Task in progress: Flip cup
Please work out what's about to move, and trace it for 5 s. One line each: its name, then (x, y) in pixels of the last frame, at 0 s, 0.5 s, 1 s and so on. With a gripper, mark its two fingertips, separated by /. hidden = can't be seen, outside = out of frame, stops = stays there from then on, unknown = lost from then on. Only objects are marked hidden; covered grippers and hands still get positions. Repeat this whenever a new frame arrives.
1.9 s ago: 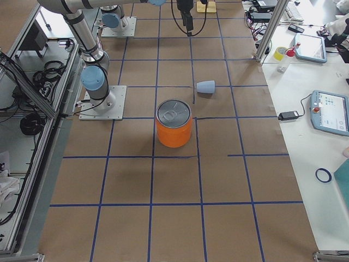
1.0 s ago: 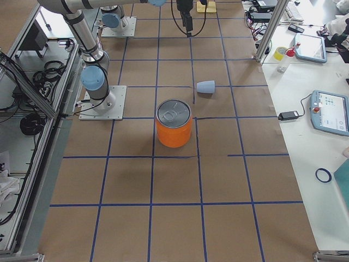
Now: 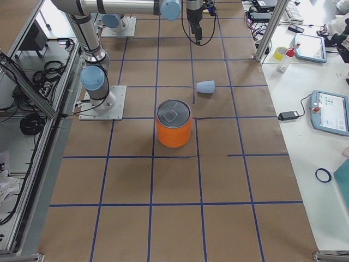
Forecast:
robot's right gripper: (200, 40)/(204, 50) (208, 58)/(211, 69) (211, 66)/(213, 77) (212, 70)/(214, 81) (212, 71)/(214, 82) (212, 73)/(214, 84) (210, 81)/(211, 91) (211, 83)/(211, 93) (211, 84)/(211, 95) (211, 88)/(211, 93) (212, 83)/(213, 87)

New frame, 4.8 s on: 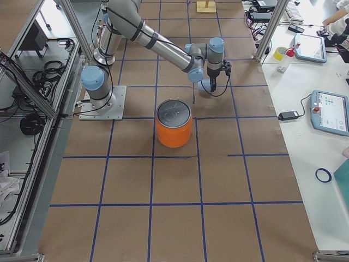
light blue cup: (207, 85) (203, 72) (200, 59) (198, 55) (196, 52) (195, 52) (194, 51) (193, 51) stops
robot's left gripper: outside outside outside outside outside outside outside outside outside outside (193, 10)/(196, 15)
robot's right gripper: (211, 87)/(212, 90) (210, 70)/(212, 73) (203, 57)/(206, 59) (198, 52)/(202, 53) (195, 50)/(199, 50) (193, 49)/(197, 49) (192, 50)/(197, 50) (188, 50)/(200, 49) (190, 43)/(202, 42) (195, 38)/(208, 38) (201, 33)/(213, 38)

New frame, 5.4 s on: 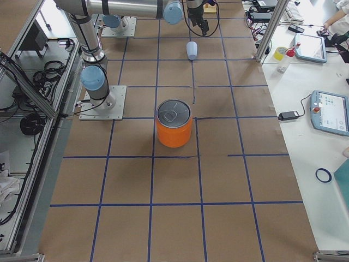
light blue cup: (191, 50) (191, 50) (191, 50) (192, 49) (195, 46) (196, 43) (202, 31) (208, 20) (210, 16) (209, 20) (208, 22)
robot's left gripper: (197, 24)/(199, 27) (197, 38)/(199, 40) (194, 44)/(196, 46) (192, 47)/(194, 49) (195, 47)/(196, 48) (201, 40)/(201, 40) (209, 18)/(209, 19) (212, 15)/(212, 15) (212, 19)/(212, 19) (211, 22)/(211, 22) (210, 23)/(210, 24)
robot's right gripper: (194, 27)/(203, 36) (177, 25)/(183, 35) (177, 24)/(180, 35) (176, 26)/(178, 37) (176, 27)/(177, 38) (180, 26)/(183, 37) (180, 27)/(183, 38) (179, 30)/(181, 41) (182, 30)/(185, 41) (183, 30)/(186, 41) (181, 36)/(184, 47)

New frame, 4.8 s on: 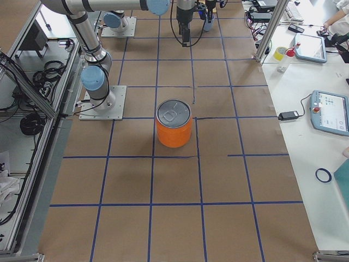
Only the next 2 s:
robot's left gripper: (210, 23)/(210, 23) (209, 18)/(210, 23) outside/(206, 7) outside outside

